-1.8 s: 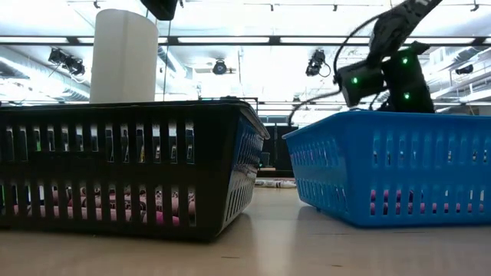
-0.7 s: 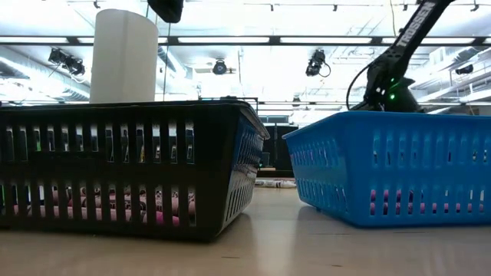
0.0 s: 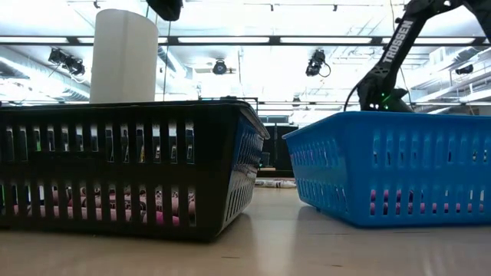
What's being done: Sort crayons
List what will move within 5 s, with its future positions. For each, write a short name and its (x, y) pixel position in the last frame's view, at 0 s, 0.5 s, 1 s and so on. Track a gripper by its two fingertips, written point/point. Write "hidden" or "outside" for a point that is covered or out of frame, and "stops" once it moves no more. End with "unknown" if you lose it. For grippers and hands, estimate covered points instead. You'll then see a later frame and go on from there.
robot's right gripper: (462, 182)/(465, 181) (462, 181)/(463, 181) (453, 166)/(453, 166) (419, 145)/(420, 146) (413, 125)/(413, 126) (450, 95)/(448, 99) outside outside outside outside outside

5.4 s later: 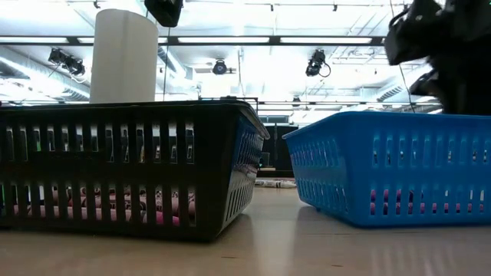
pink crayon: hidden hidden hidden hidden hidden hidden hidden hidden hidden (205, 64) (166, 84)
robot's left gripper: outside outside (222, 86)/(226, 78) (165, 153)/(171, 149) (152, 157)/(159, 156) (152, 152)/(160, 151) (150, 173)/(157, 173) (144, 188)/(151, 188) (149, 185)/(150, 185) (193, 104)/(192, 103) (144, 83)/(143, 80)
robot's right gripper: (467, 138)/(457, 141) (402, 162)/(398, 162) (360, 147)/(360, 147) (344, 130)/(345, 131) (343, 129)/(344, 130) (343, 126)/(344, 126) (344, 123)/(344, 124) stops

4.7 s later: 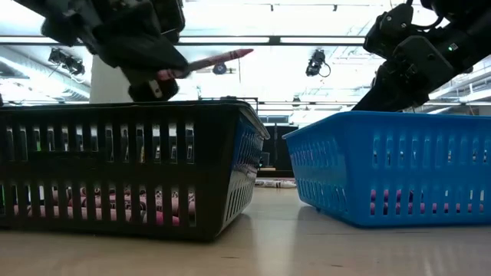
pink crayon: (205, 64) (140, 97) hidden hidden hidden hidden hidden hidden hidden hidden hidden
gray crayon: (262, 184) (262, 184) (262, 184) (262, 184) (262, 184) (262, 184) (263, 184) (264, 185) (261, 186) (254, 174) hidden
robot's left gripper: (184, 69)/(183, 67) (118, 99)/(116, 96) (107, 121)/(90, 108) (199, 107)/(195, 96) (243, 153)/(242, 155) (266, 152)/(266, 155) (267, 179)/(266, 185) (265, 188)/(263, 192) (248, 198)/(246, 199) (244, 176)/(244, 176) (230, 112)/(230, 112)

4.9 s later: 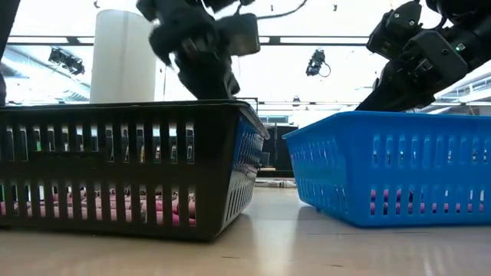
gray crayon: hidden (179, 82) (49, 44) hidden hidden hidden hidden hidden hidden hidden hidden
robot's left gripper: (234, 129)/(234, 129) (176, 84)/(176, 83) (53, 50)/(50, 48) outside outside (9, 101)/outside (144, 107)/(136, 103) (226, 137)/(225, 141) (257, 148)/(257, 151) (269, 182)/(268, 188) (268, 179)/(266, 186)

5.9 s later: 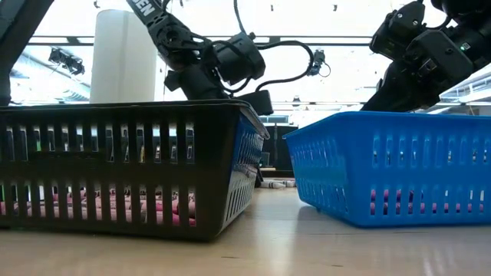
white crayon: (258, 184) (256, 184) hidden hidden (83, 85) (2, 100) hidden hidden hidden hidden hidden
robot's left gripper: (260, 187)/(257, 190) (248, 194)/(244, 196) (238, 188)/(238, 188) (204, 117)/(204, 117) (65, 86)/(64, 85) outside outside outside (13, 122)/outside (117, 130)/(106, 126) (197, 119)/(194, 118)

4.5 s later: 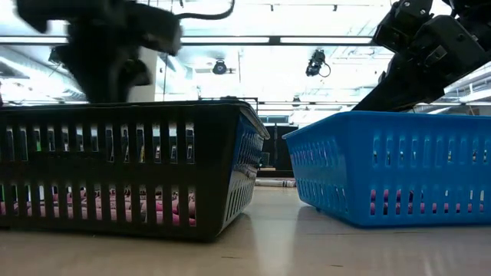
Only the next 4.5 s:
robot's left gripper: (117, 130)/(106, 126) (197, 119)/(194, 118) (234, 112)/(234, 114) (267, 116)/(270, 117) (289, 153)/(292, 154) (286, 154)/(288, 155) (284, 165)/(288, 165) (291, 168)/(293, 168) (285, 180)/(286, 181) (277, 181)/(277, 182)

